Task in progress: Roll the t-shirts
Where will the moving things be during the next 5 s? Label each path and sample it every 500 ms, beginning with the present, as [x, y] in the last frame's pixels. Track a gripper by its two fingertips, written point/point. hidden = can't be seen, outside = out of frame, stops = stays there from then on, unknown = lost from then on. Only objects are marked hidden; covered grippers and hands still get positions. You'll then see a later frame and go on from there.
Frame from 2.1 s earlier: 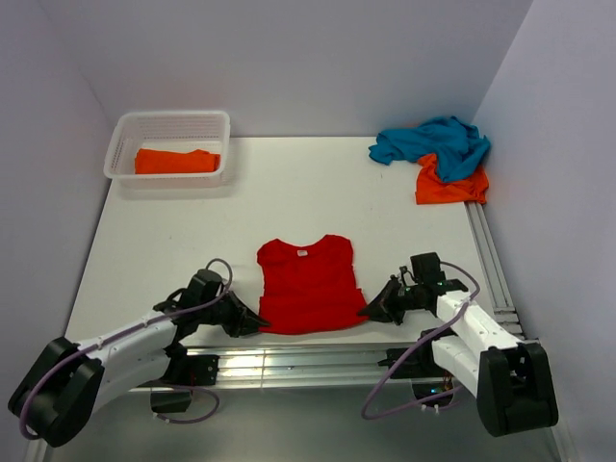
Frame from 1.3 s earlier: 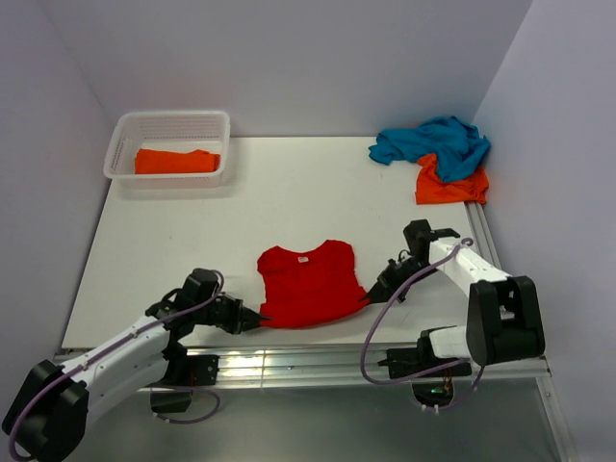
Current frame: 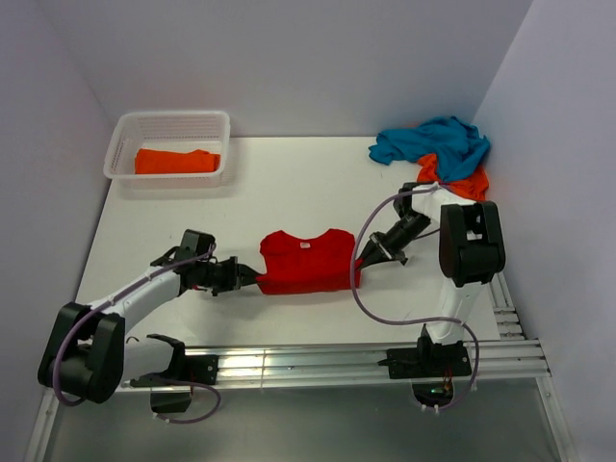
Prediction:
red t-shirt: [309, 264] [312, 277] [316, 277] [318, 273] [322, 265] [328, 260] [336, 261] [343, 262] stops
robot's left gripper: [265, 278]/[265, 278] [263, 290]/[263, 290] [264, 282]/[264, 282] [266, 270]/[266, 270] [275, 248]/[275, 248] [286, 246]/[286, 246] [288, 248]/[288, 248] [288, 242]/[290, 229] [288, 242]/[291, 226] [268, 247]/[274, 229] [263, 234]/[276, 222]
robot's right gripper: [356, 268]/[356, 268] [358, 292]/[358, 292] [357, 300]/[357, 300] [355, 300]/[355, 300] [357, 285]/[357, 285] [362, 279]/[362, 279] [373, 284]/[373, 284] [385, 277]/[385, 277] [393, 269]/[400, 280] [416, 242]/[424, 263] [379, 258]/[388, 265]

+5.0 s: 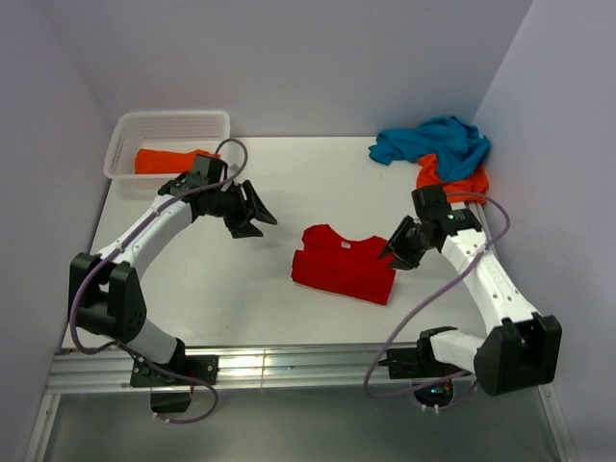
red t-shirt: [344, 265] [344, 265] [344, 265] [342, 262] [342, 261] [341, 265] [339, 275] stops
robot's left gripper: [263, 234]/[276, 222] [305, 259]/[305, 259] [312, 260]/[312, 260] [308, 255]/[308, 255] [308, 254]/[308, 254] [308, 260]/[308, 260] [306, 289]/[306, 289] [314, 301]/[314, 301] [316, 300]/[316, 300] [301, 270]/[307, 267] [307, 279]/[324, 277]
robot's right gripper: [379, 258]/[388, 265] [369, 271]/[369, 271] [365, 273]/[365, 273] [363, 267]/[363, 267] [364, 257]/[368, 260] [357, 258]/[375, 279] [352, 281]/[364, 307] [348, 278]/[358, 299] [353, 289]/[356, 292] [355, 287]/[358, 290] [351, 279]/[354, 282]

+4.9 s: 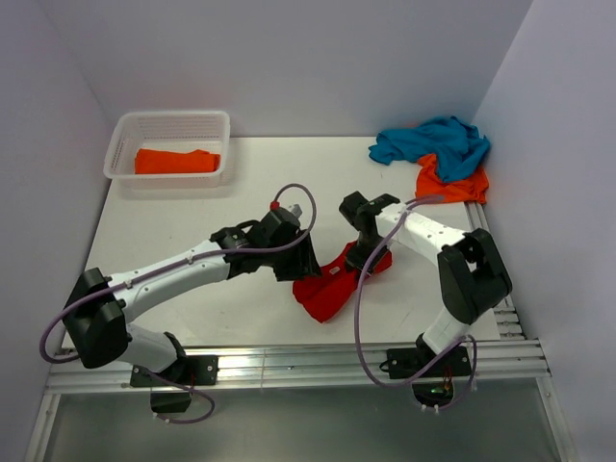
red t-shirt: [337, 279] [338, 280] [339, 281] [343, 286] [343, 286] [343, 282] [347, 284] stops
robot's left gripper: [305, 276]/[321, 273] [326, 293]/[342, 296] [323, 292]/[341, 297] [328, 304]/[344, 312] [329, 305]/[332, 306] [333, 307]/[333, 307] [335, 310]/[335, 310] [335, 307]/[335, 307] stops
robot's right gripper: [351, 280]/[355, 282] [350, 281]/[354, 284] [349, 284]/[352, 286] [350, 283]/[354, 286] [351, 283]/[354, 286] [356, 285]/[359, 287] [366, 278]/[376, 283] [374, 275]/[385, 280] [375, 279]/[390, 285] [379, 272]/[379, 272] [381, 277]/[381, 277]

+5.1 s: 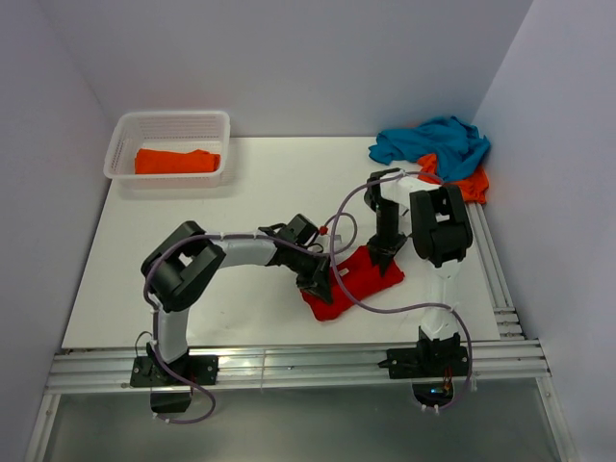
red t-shirt: [351, 283] [352, 287] [355, 297] [352, 295] [348, 293] [349, 289] [350, 288] [351, 286] [351, 288] [354, 289] [358, 290]
robot's left gripper: [330, 303]/[330, 303] [327, 306]/[327, 306] [329, 316]/[329, 316] [326, 316]/[326, 316] [330, 313]/[330, 313] [335, 309]/[335, 309] [337, 308]/[337, 308] [338, 307]/[338, 307] [323, 305]/[333, 301] [307, 278]/[319, 276] [323, 296]/[343, 297]
robot's right gripper: [380, 277]/[381, 278] [385, 290]/[385, 290] [385, 293]/[391, 295] [385, 257]/[407, 268] [369, 268]/[386, 288] [359, 288]/[374, 310] [356, 282]/[368, 301] [355, 288]/[362, 297] [362, 295]/[365, 299] [368, 299]/[372, 302] [370, 296]/[374, 298]

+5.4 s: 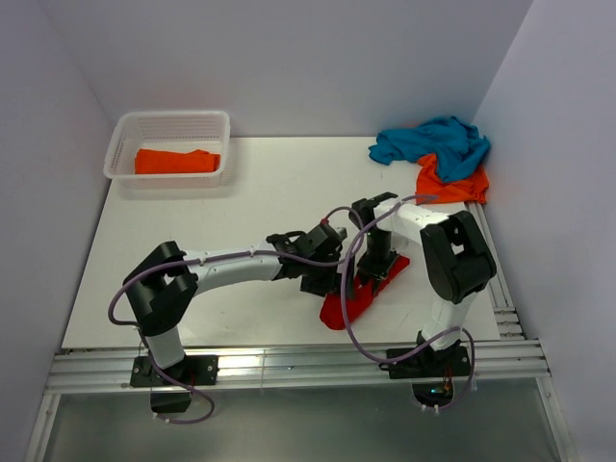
robot's left gripper: [326, 294]/[354, 298] [343, 301]/[370, 309] [347, 310]/[349, 311] [348, 311]/[350, 311] [348, 311]/[350, 312] [349, 310]/[352, 310] [350, 308]/[353, 309] [349, 308]/[352, 308] [349, 308]/[351, 309] [347, 311]/[350, 312] [347, 313]/[350, 313]
robot's right gripper: [368, 294]/[372, 296] [366, 293]/[371, 295] [363, 288]/[367, 290] [366, 281]/[379, 286] [371, 273]/[390, 279] [379, 273]/[386, 275] [381, 261]/[400, 265] [386, 262]/[395, 264] [390, 263]/[394, 264] [385, 264]/[404, 268] [373, 251]/[396, 260]

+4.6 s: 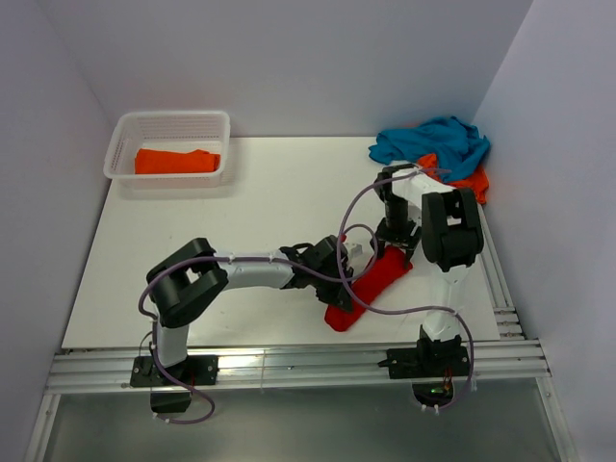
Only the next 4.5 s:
red t-shirt: [368, 288] [363, 287] [358, 291] [357, 291] [355, 292] [355, 292] [353, 293] [352, 293] [348, 292] [344, 291]
robot's left gripper: [347, 312]/[350, 313] [347, 313]/[350, 313] [337, 313]/[339, 314] [332, 314]/[335, 314] [332, 314]/[335, 314] [332, 313]/[334, 314] [331, 314]/[333, 314] [329, 314]/[334, 314] [307, 306]/[321, 305] [294, 312]/[318, 307]
robot's right gripper: [382, 262]/[406, 268] [369, 247]/[395, 259] [371, 236]/[395, 254] [375, 234]/[398, 253] [388, 247]/[406, 269] [383, 259]/[399, 281] [375, 255]/[386, 273] [379, 264]/[380, 266] stops

